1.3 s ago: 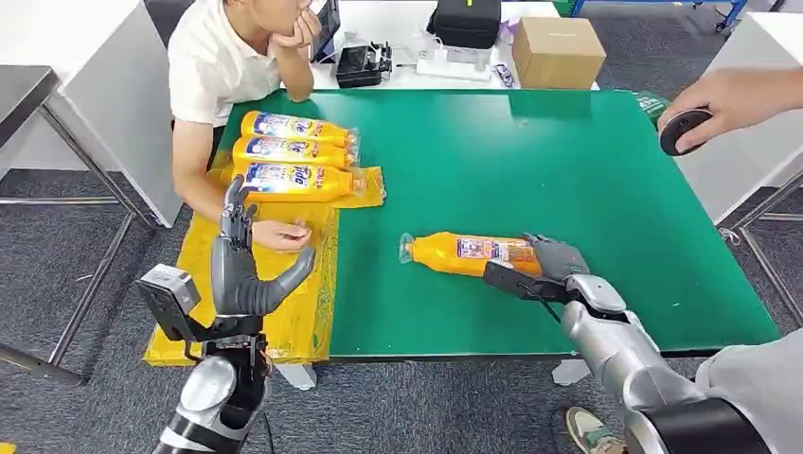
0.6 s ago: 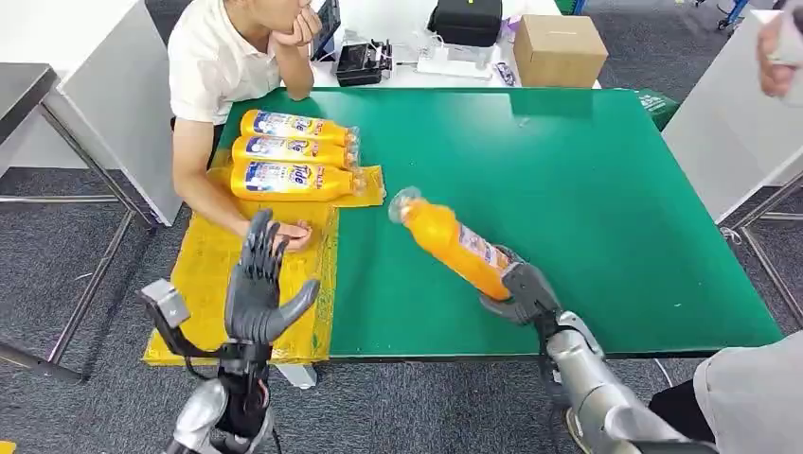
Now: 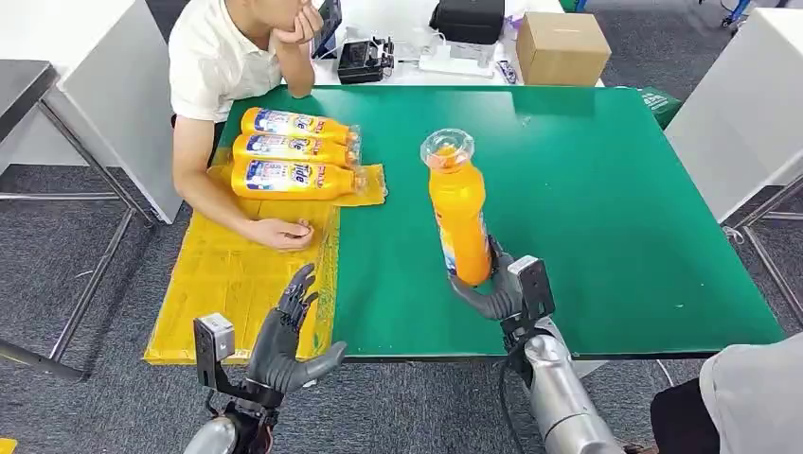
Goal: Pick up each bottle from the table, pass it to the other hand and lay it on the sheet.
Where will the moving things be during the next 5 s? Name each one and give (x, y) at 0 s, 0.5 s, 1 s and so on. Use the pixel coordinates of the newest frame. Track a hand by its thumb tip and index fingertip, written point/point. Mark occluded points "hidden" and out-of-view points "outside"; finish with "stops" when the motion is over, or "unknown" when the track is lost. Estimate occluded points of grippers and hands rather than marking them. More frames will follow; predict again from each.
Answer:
orange detergent bottle: (460, 213) (412, 240) (363, 266) (323, 286) (321, 282) (310, 274) (293, 265) (276, 256) (270, 254) (270, 258) (273, 260)
left robot hand: (343, 346)/(310, 266) (344, 330)/(305, 265) (346, 313)/(300, 265) (347, 298)/(296, 263) (347, 292)/(292, 257) (337, 285)/(293, 249) (321, 278)/(295, 239) (305, 271)/(298, 229) (301, 270)/(299, 222) (305, 272)/(299, 218) (274, 250)/(245, 198)
right robot hand: (452, 278)/(486, 235) (418, 303)/(441, 251) (384, 328)/(397, 268) (357, 349)/(361, 282) (352, 358)/(361, 285) (350, 362)/(353, 288) (351, 363)/(339, 292) (351, 364)/(325, 296) (348, 366)/(316, 300) (343, 369)/(310, 303) (360, 375)/(328, 303)
seated person's left hand: (307, 228)/(312, 235) (308, 228)/(313, 235) (308, 228)/(313, 235) (308, 228)/(313, 235) (307, 228)/(312, 235) (291, 202)/(294, 211) (265, 157)/(266, 170) (240, 113)/(237, 128) (233, 89)/(229, 104) (240, 78)/(235, 92) (274, 56)/(277, 66)
seated person's right hand: (300, 15)/(309, 5) (300, 15)/(309, 5) (300, 15)/(309, 4) (300, 15)/(309, 4) (300, 15)/(309, 4) (282, 20)/(287, 15) (251, 29)/(251, 33) (221, 38)/(215, 51) (224, 48)/(219, 64) (250, 59)/(248, 75) (256, 47)/(250, 61)

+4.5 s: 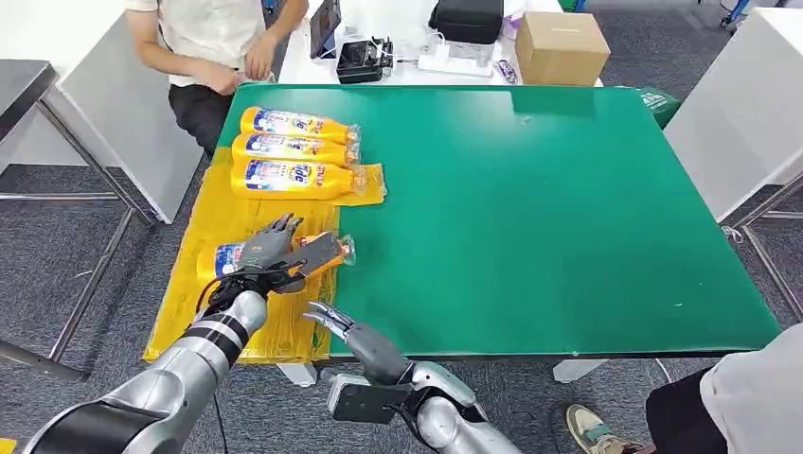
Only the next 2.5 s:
left robot hand: (305, 272)/(299, 218) (274, 250)/(245, 198) (242, 255)/(199, 196) (244, 281)/(188, 216) (276, 321)/(201, 253) (280, 327)/(202, 257)
right robot hand: (343, 369)/(310, 303) (360, 375)/(328, 303) (387, 372)/(359, 286) (421, 368)/(427, 259) (485, 353)/(529, 251) (470, 321)/(527, 255)
seated person's left hand: (240, 78)/(235, 92) (274, 56)/(277, 66) (287, 47)/(294, 56) stops
seated person's right hand: (250, 59)/(248, 75) (256, 47)/(250, 61) (258, 42)/(251, 55) (255, 39)/(250, 54) stops

